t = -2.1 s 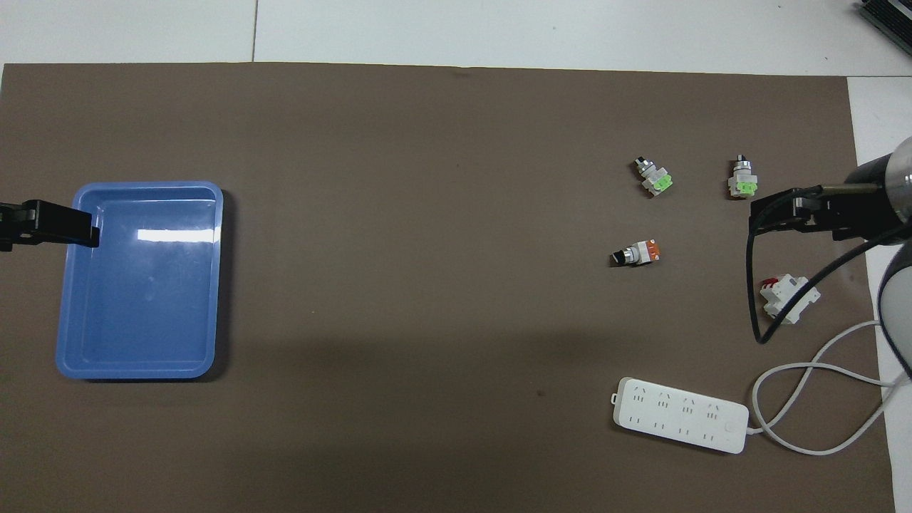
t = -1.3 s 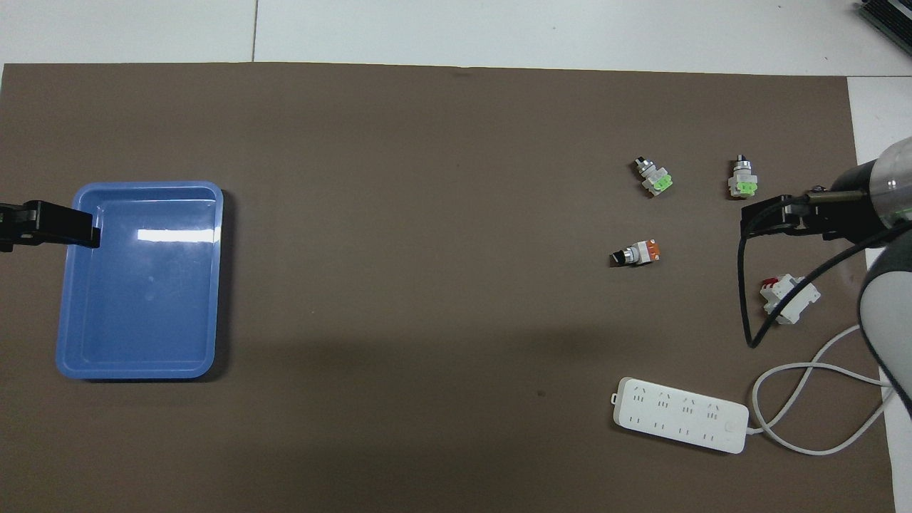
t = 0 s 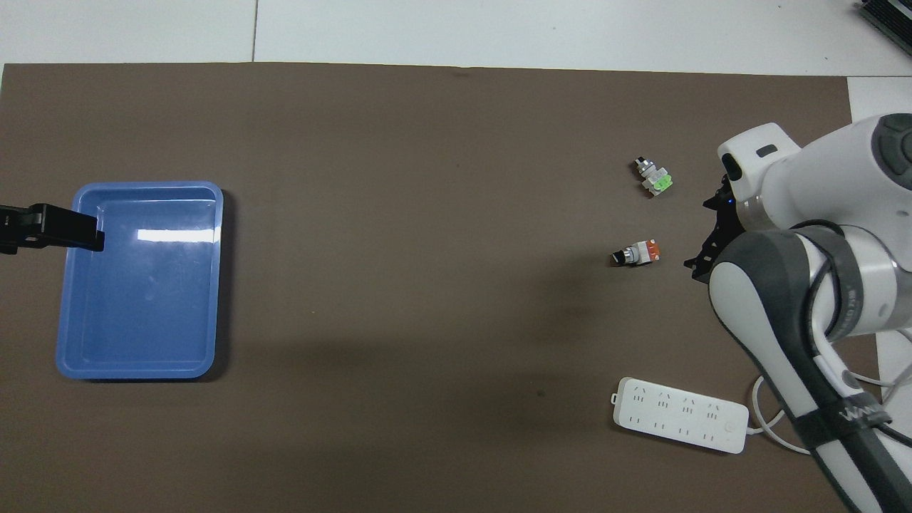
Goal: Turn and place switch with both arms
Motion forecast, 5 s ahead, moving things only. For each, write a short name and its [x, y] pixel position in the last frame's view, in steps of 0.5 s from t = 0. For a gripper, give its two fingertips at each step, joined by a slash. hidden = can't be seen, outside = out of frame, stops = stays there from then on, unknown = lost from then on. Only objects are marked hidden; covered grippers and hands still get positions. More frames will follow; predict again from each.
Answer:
red and white rotary switch with black knob: [637, 254] [637, 254] [637, 254] [637, 254] [637, 254] [637, 254] [637, 254] [638, 256] [639, 258] [627, 252] [592, 238]
robot's left gripper: [94, 240]/[12, 243] [100, 243]/[19, 246] [111, 244]/[31, 247] [111, 243]/[31, 245] [110, 241]/[30, 243] [111, 237]/[31, 239] [113, 236]/[34, 238] [118, 231]/[40, 233] [124, 226]/[48, 228] [138, 221]/[65, 225] [149, 212]/[81, 221]
robot's right gripper: [713, 208]/[693, 262] [644, 218]/[649, 272] [635, 219]/[649, 269] [635, 235]/[653, 282] [638, 239]/[656, 285] [637, 237]/[653, 282] [634, 239]/[649, 280] [634, 243]/[646, 278] [637, 247]/[643, 268] [633, 245]/[637, 266] [588, 225]/[589, 249]

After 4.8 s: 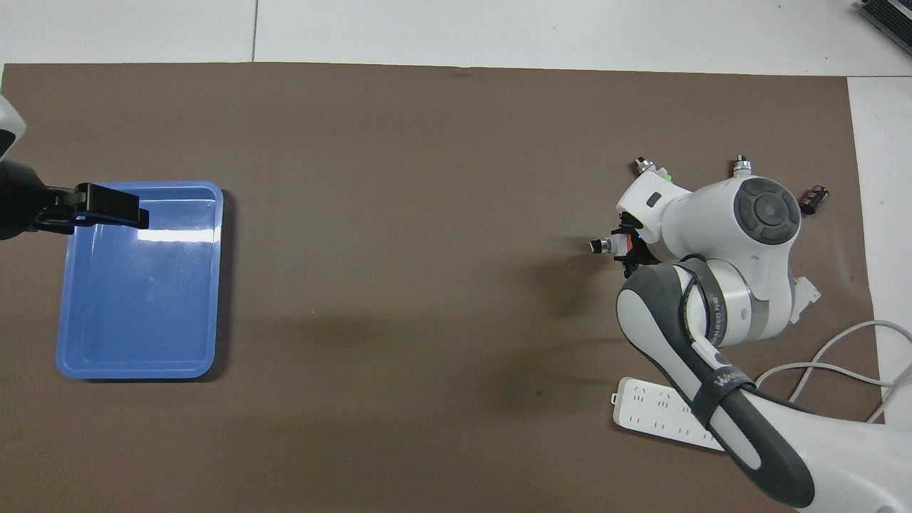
red and white rotary switch with black knob: [614, 245] [564, 228] [535, 220] [498, 229] [490, 237] [488, 243] [488, 248] stops
robot's left gripper: [142, 218]/[70, 224] [178, 191]/[120, 210] [238, 167]/[205, 199] [343, 189]/[326, 212] [413, 192]/[399, 213] [439, 205]/[427, 224] [460, 220]/[448, 238] [469, 235]/[459, 248] [469, 244]/[465, 251] stops
robot's right gripper: [610, 233]/[613, 256] [561, 215]/[560, 239] [533, 212]/[531, 238] [502, 216]/[500, 244] [493, 225]/[490, 255] [490, 233]/[487, 263] [490, 238]/[487, 267] stops

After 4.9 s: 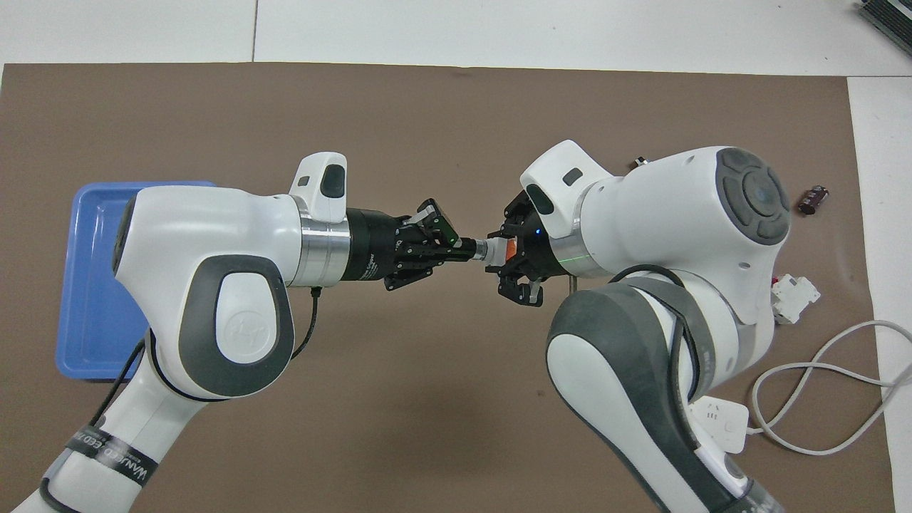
red and white rotary switch with black knob: [494, 251] [494, 251] [494, 251] [494, 249] [494, 249] [493, 253] [490, 258] [486, 267] [483, 271] [352, 235] [134, 242]
robot's left gripper: [469, 244]/[466, 249] [470, 245]/[466, 249] [471, 245]/[466, 248] [471, 246]/[466, 246] [472, 247]/[467, 246] [472, 249]/[467, 246] [465, 261]/[462, 256] [465, 262]/[461, 257] [464, 272]/[460, 268] [328, 229]/[324, 227] [128, 234]/[123, 232]
robot's right gripper: [493, 240]/[491, 269] [494, 240]/[492, 269] [494, 240]/[492, 269] [493, 239]/[491, 269] [493, 240]/[491, 269] [493, 241]/[491, 270] [488, 251]/[486, 280] [488, 251]/[486, 280] [498, 225]/[493, 293] [555, 213]/[546, 280] [655, 195]/[629, 251]

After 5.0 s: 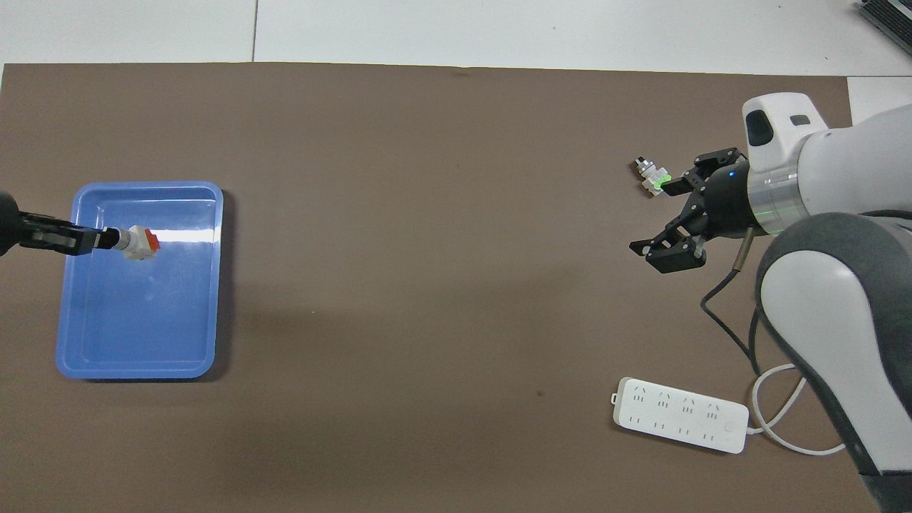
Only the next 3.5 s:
red and white rotary switch with black knob: [134, 242] [113, 256] [131, 272] [150, 283] stops
robot's left gripper: [130, 233]/[125, 232] [75, 256]/[69, 254] [113, 269]/[107, 268] [121, 278]/[110, 277] [123, 260]/[70, 255] [116, 218]/[41, 210] [126, 224]/[42, 214] [122, 235]/[37, 228]
robot's right gripper: [653, 195]/[628, 251] [711, 192]/[654, 226] [750, 197]/[679, 206] [768, 221]/[693, 219] [772, 227]/[697, 224] stops

